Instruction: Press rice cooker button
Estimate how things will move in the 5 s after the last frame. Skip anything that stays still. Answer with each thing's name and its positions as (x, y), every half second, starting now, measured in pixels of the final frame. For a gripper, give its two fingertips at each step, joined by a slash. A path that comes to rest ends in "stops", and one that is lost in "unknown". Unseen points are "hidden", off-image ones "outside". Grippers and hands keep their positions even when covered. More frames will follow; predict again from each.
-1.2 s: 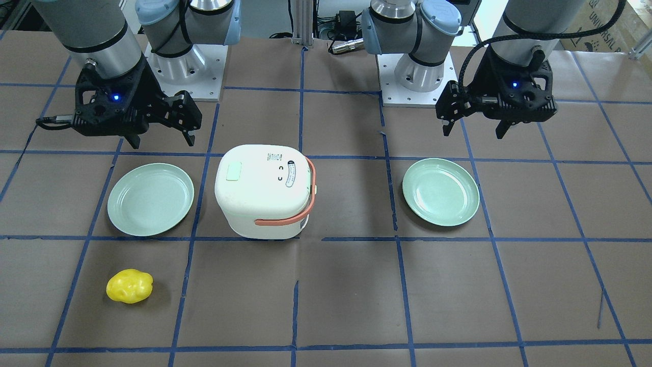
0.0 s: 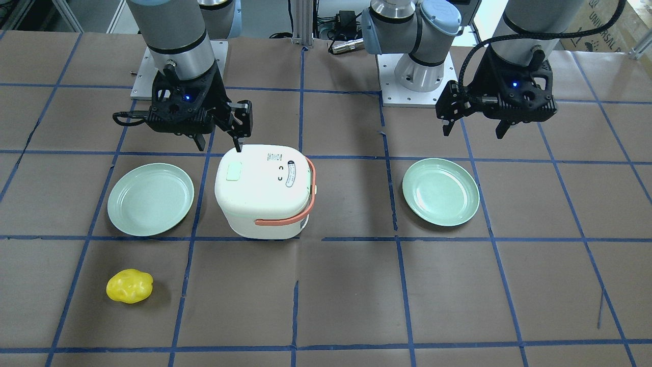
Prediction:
robot's right gripper: (241, 147)/(197, 146) (227, 154)/(224, 154) (227, 163)/(227, 163) (228, 169)/(228, 169) (232, 171)/(231, 171) stops

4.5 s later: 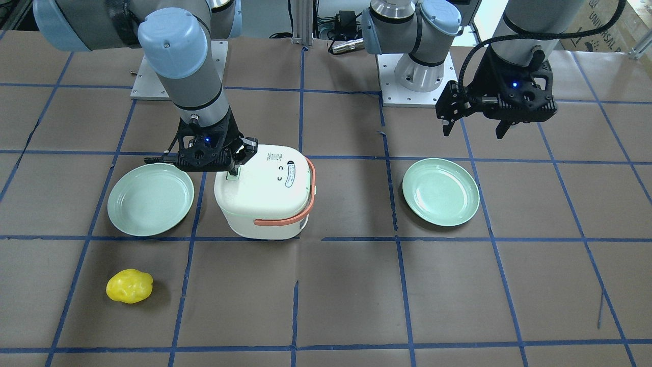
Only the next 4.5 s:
robot's right gripper: (233, 172)/(233, 172) (233, 172)/(232, 172) (236, 168)/(220, 168) (214, 150)/(159, 148) (182, 148)/(126, 147) stops

